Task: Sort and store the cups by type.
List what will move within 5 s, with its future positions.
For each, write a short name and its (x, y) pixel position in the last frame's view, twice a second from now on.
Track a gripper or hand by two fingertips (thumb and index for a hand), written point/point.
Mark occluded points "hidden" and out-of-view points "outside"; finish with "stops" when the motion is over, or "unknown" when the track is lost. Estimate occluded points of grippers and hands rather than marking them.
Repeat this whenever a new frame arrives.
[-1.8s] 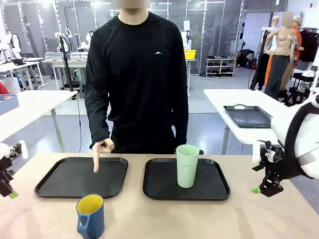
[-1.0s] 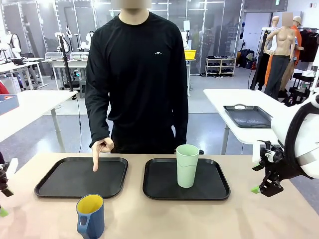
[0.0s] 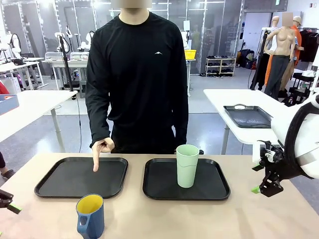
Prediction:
hand on the left: (109, 148)/(95, 171) (109, 148)/(96, 170) (110, 147)/(96, 169) (110, 147)/(96, 169) (111, 147)/(98, 170) (112, 148)/(99, 170) (114, 148)/(101, 171) stops
robot's left gripper: outside/(18, 214) outside/(24, 220) outside/(28, 214) outside/(29, 213) (19, 228)/(41, 203) (44, 223)/(62, 199) (59, 225)/(76, 200) (58, 225)/(75, 201) (67, 218)/(83, 196) (75, 217)/(91, 195) (77, 219)/(93, 198)

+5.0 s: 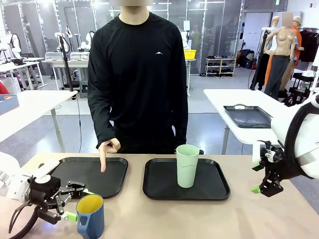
blue mug with yellow interior: (90, 217) (91, 217) (91, 217) (91, 217) (91, 217) (91, 217) (91, 217) (89, 213) (83, 201) (78, 189) (78, 180)
hand on the left: (115, 148)/(103, 171) (116, 149)/(103, 172) (116, 149)/(103, 173) (116, 150)/(103, 174) (115, 149)/(103, 172) (117, 146)/(110, 163) (119, 144)/(116, 154) (120, 142)/(120, 149) outside outside outside
robot's left gripper: (77, 219)/(93, 198) (78, 220)/(94, 199) (82, 223)/(97, 202) (82, 228)/(98, 207) (86, 229)/(103, 208) (89, 229)/(107, 208) (94, 229)/(107, 215) (91, 228)/(107, 212) (81, 201)/(95, 185) (78, 194)/(91, 178) (79, 194)/(92, 178)

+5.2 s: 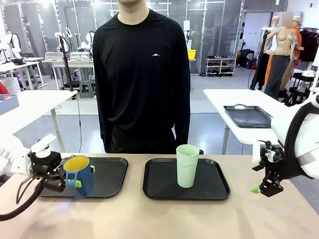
blue mug with yellow interior: (79, 177) (84, 156) (85, 155) (81, 161) (80, 164) stops
robot's left gripper: (81, 186)/(93, 171) (90, 161)/(98, 148) (90, 160)/(96, 149) (86, 166)/(92, 155) (85, 170)/(90, 158) (84, 170)/(90, 159) (81, 173)/(88, 159) (76, 173)/(83, 158) (65, 172)/(71, 158) (57, 169)/(63, 155) (57, 169)/(63, 156)

